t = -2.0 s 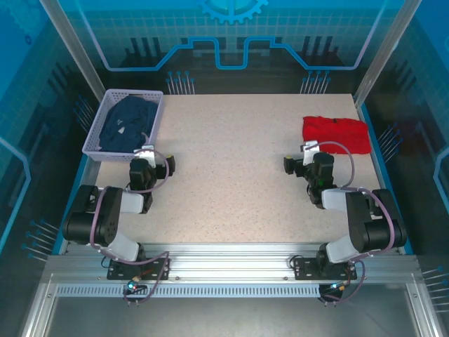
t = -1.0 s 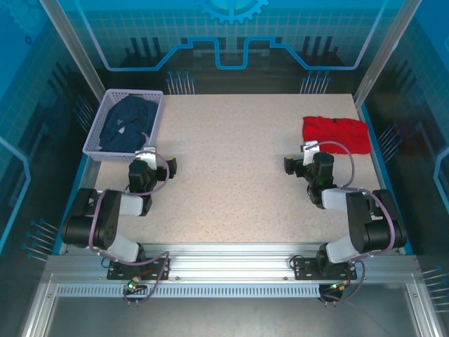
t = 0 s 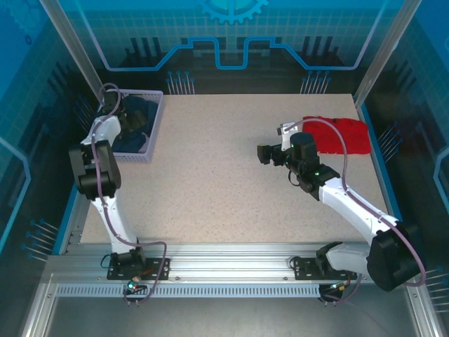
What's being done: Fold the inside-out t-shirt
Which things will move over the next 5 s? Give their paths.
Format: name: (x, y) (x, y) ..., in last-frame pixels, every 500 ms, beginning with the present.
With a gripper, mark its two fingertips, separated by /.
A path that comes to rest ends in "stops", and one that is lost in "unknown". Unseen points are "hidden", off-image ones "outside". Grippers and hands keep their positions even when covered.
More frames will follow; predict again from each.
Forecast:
navy blue t-shirt: (128, 124) (129, 124) (138, 121) (170, 112) (244, 132) (240, 150) (238, 149) (235, 152) (229, 164) (233, 165) (252, 175)
robot's left gripper: (121, 134)/(140, 122) (129, 135)/(137, 132) (122, 96)/(122, 96) (174, 52)/(175, 52) (226, 98)/(228, 99) (198, 142)/(216, 138) (206, 169)/(223, 167) (198, 176)/(214, 175) (191, 189)/(208, 189) (193, 194)/(210, 194) (199, 189)/(214, 190)
robot's right gripper: (262, 146)/(287, 140) (262, 148)/(286, 143) (268, 144)/(293, 140) (273, 137)/(300, 132) (284, 143)/(311, 139) (258, 168)/(274, 166) (257, 167)/(258, 167) (227, 163)/(230, 162) (239, 183)/(247, 181) (241, 187)/(243, 187) (272, 153)/(272, 153)

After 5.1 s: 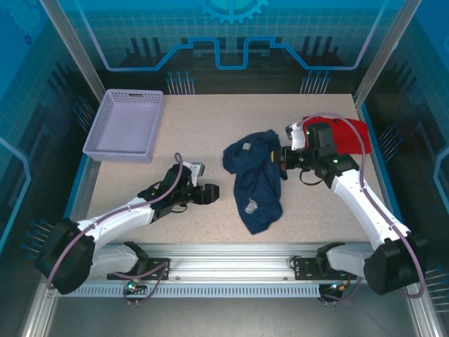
navy blue t-shirt: (255, 177) (257, 177) (258, 178) (259, 178) (260, 177) (255, 167) (241, 141) (230, 121) (231, 125) (231, 128) (233, 138)
robot's left gripper: (204, 189)/(218, 191) (253, 206)/(263, 212) (265, 211)/(272, 217) (267, 212)/(273, 218) (267, 212)/(267, 212) (244, 186)/(244, 186) (173, 112)/(173, 112) (110, 73)/(110, 73) (146, 40)/(147, 40) (105, 24)/(106, 24) (182, 199)/(182, 199)
robot's right gripper: (273, 155)/(273, 155) (280, 158)/(280, 158) (282, 162)/(282, 162) (283, 162)/(283, 162) (283, 163)/(284, 163) (299, 159)/(299, 159) (304, 117)/(304, 117) (353, 89)/(353, 89) (321, 54)/(321, 54) (347, 20)/(347, 20) (300, 169)/(300, 169)

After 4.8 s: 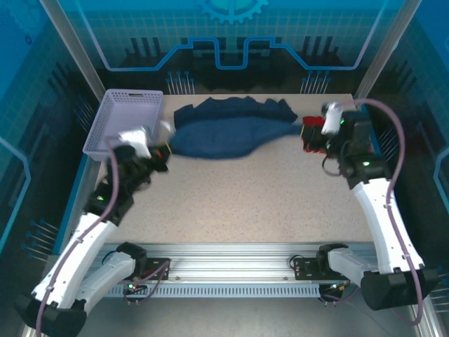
navy blue t-shirt: (232, 130) (235, 151) (236, 159) (236, 159) (236, 159) (236, 157) (236, 154) (236, 153) (243, 147) stops
robot's left gripper: (167, 144)/(167, 144) (183, 207)/(193, 206) (233, 195)/(243, 203) (245, 203)/(249, 208) (247, 202)/(247, 202) (239, 177)/(239, 177) (241, 164)/(241, 164) (238, 161)/(238, 161) (255, 153)/(255, 153) (267, 144)/(267, 144) (267, 135)/(267, 135)
robot's right gripper: (304, 129)/(305, 129) (298, 179)/(301, 179) (294, 177)/(303, 179) (294, 176)/(302, 178) (291, 177)/(300, 178) (247, 207)/(253, 202) (233, 197)/(238, 192) (240, 184)/(245, 181) (241, 167)/(249, 163) (235, 163)/(250, 157) (236, 165)/(254, 156)

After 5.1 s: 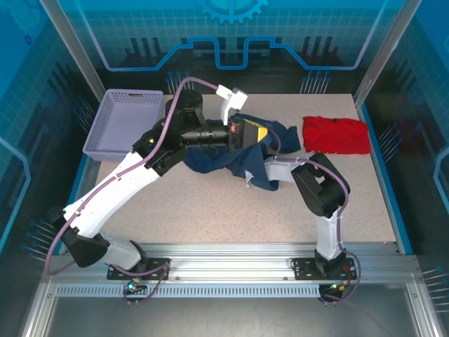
navy blue t-shirt: (242, 149) (242, 146) (241, 156) (249, 155) (252, 167) (252, 171) (252, 171) (248, 154) (260, 161) stops
robot's left gripper: (267, 132)/(267, 132) (243, 114)/(244, 114) (186, 114)/(187, 114) (198, 150)/(199, 150) (197, 163)/(209, 160) (228, 146)/(238, 149) (236, 148)/(236, 148) (200, 138)/(200, 138) (185, 152)/(199, 148) (246, 165)/(254, 168) (249, 195)/(250, 196)
robot's right gripper: (236, 164)/(255, 156) (245, 165)/(246, 165) (245, 162)/(245, 162) (247, 131)/(247, 131) (254, 136)/(254, 136) (254, 140)/(254, 140) (258, 139)/(258, 139) (276, 108)/(276, 108) (273, 115)/(273, 115) (270, 117)/(271, 117) (274, 98)/(274, 98)

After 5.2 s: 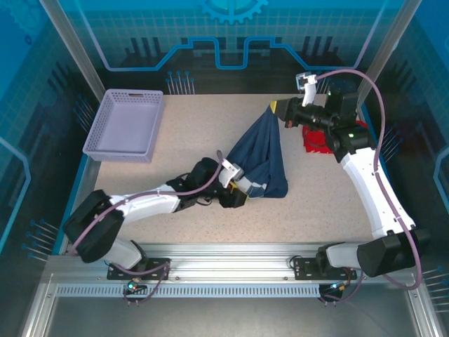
navy blue t-shirt: (261, 161) (261, 165) (257, 166) (246, 169) (245, 170) (245, 167) (246, 165) (248, 163) (249, 164) (248, 167) (246, 171)
robot's left gripper: (240, 191)/(248, 197) (247, 154)/(255, 161) (251, 139)/(251, 139) (240, 136)/(240, 136) (238, 136)/(239, 136) (209, 149)/(223, 150) (216, 151)/(224, 150) (228, 151)/(228, 151) (223, 168)/(224, 168) (202, 167)/(203, 167) (197, 167)/(210, 168)
robot's right gripper: (272, 104)/(272, 104) (267, 115)/(267, 115) (273, 126)/(274, 126) (256, 155)/(268, 146) (238, 154)/(238, 153) (246, 140)/(246, 140) (249, 140)/(249, 140) (259, 129)/(259, 129) (260, 137)/(260, 137) (252, 144)/(252, 143) (229, 153)/(229, 153)

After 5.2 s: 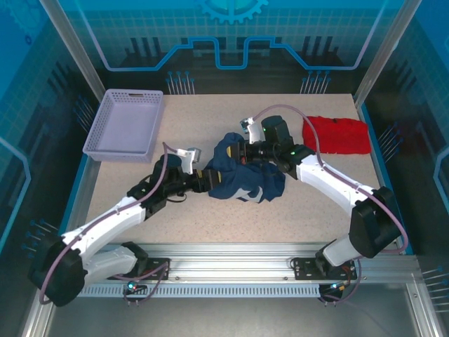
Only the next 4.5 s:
navy blue t-shirt: (246, 172) (240, 173) (235, 173) (237, 167) (243, 157) (249, 156) (253, 175) (253, 179) stops
robot's left gripper: (208, 175)/(220, 175) (221, 164)/(223, 164) (202, 152)/(202, 152) (201, 157)/(202, 157) (181, 118)/(181, 118) (187, 172)/(187, 172) (191, 181)/(191, 180) (186, 181)/(186, 181) (186, 180)/(202, 180) (219, 173)/(231, 179)
robot's right gripper: (228, 151)/(229, 151) (229, 150)/(229, 150) (251, 165)/(262, 162) (261, 169)/(267, 167) (311, 102)/(312, 102) (286, 182)/(293, 181) (230, 186)/(241, 174) (232, 177)/(232, 177) (238, 169)/(238, 169) (242, 166)/(242, 166)

